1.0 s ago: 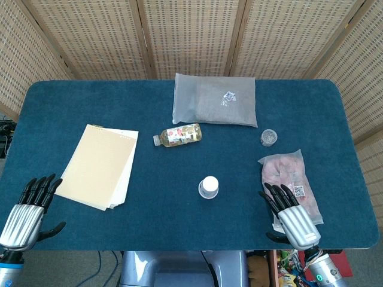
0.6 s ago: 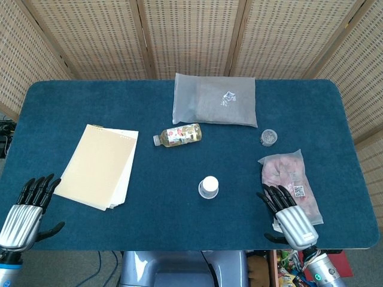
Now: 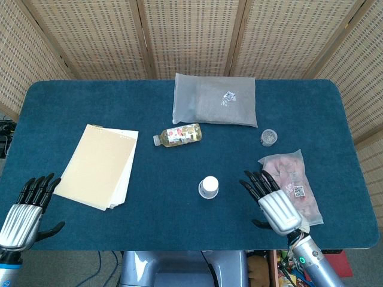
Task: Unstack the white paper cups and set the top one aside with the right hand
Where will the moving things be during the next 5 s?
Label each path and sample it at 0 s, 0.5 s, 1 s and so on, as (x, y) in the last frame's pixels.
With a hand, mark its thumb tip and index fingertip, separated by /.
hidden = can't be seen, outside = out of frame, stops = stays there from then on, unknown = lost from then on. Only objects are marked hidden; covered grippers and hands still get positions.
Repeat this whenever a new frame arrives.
right robot hand: (252, 221)/(240, 181) (232, 199)/(217, 166) (215, 197)/(200, 169) (213, 194)/(200, 169) (212, 192)/(200, 170) (211, 190)/(199, 169) (210, 190)/(198, 170) (209, 189)/(197, 171) (208, 187)/(196, 169) (208, 183)/(195, 165) (211, 177)/(198, 160)

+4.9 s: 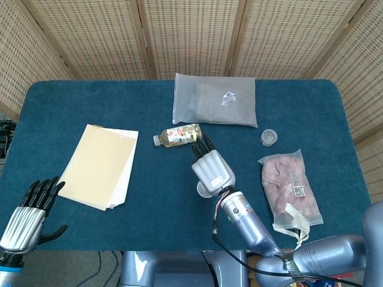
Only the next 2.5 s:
white paper cup: hidden hidden (244, 177) (250, 184) (252, 187) (252, 187)
right robot hand: (206, 178)/(193, 161) (230, 176)/(216, 157) (247, 179)/(234, 157) (253, 185)/(242, 162) (257, 190)/(246, 161) (259, 194)/(248, 158)

